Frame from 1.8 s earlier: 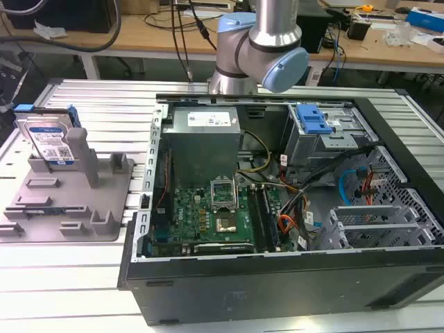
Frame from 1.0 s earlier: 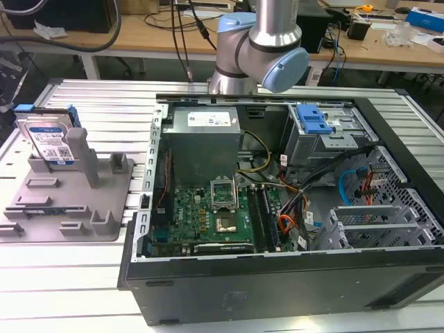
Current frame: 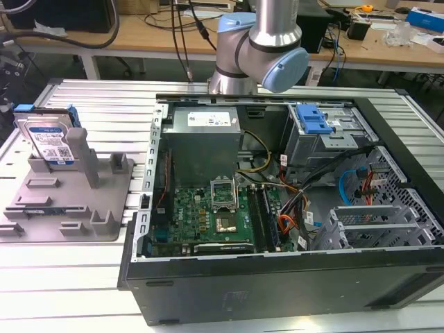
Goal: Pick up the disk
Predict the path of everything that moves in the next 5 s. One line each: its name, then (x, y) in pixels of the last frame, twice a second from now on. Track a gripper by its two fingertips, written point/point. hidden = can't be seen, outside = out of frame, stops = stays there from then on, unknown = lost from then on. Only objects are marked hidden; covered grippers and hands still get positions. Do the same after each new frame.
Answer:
black two-finger gripper: (9, 126)/(23, 117) (10, 126)/(23, 117) (11, 126)/(24, 117) (17, 123)/(19, 117) (20, 121)/(16, 116) (20, 121)/(18, 114) (18, 121)/(20, 113) (17, 120)/(21, 112) (17, 120)/(23, 112) (20, 121)/(26, 111) (22, 116)/(30, 106)

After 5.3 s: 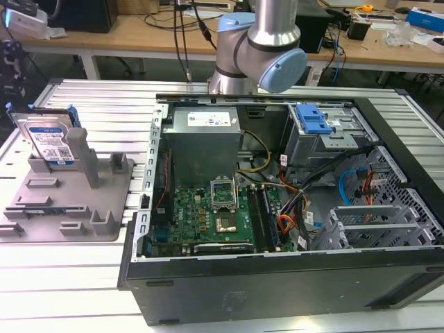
black two-finger gripper: (23, 112)/(32, 102) (24, 107)/(36, 95) (24, 105)/(38, 92) (22, 106)/(36, 94) (21, 108)/(34, 96) (19, 110)/(33, 98) (18, 112)/(31, 100) (19, 115)/(33, 103) (21, 118)/(34, 106) (23, 121)/(35, 109) (24, 123)/(37, 112)

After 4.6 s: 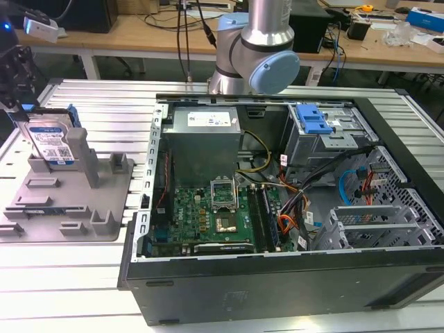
black two-finger gripper: (23, 121)/(35, 109) (25, 124)/(37, 113) (26, 127)/(38, 116) (28, 130)/(40, 119) (28, 130)/(40, 120) (29, 131)/(40, 121) (30, 131)/(38, 122) (31, 131)/(37, 123) (31, 130)/(36, 124) (30, 129)/(35, 123) (27, 124)/(32, 118)

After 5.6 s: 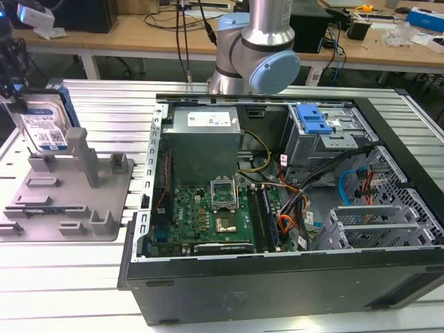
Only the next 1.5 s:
hard disk in blue caddy: (44, 123) (39, 109) (33, 95) (26, 76)
black two-finger gripper: (19, 112)/(25, 106) (11, 97)/(17, 91) (5, 85)/(10, 78) outside

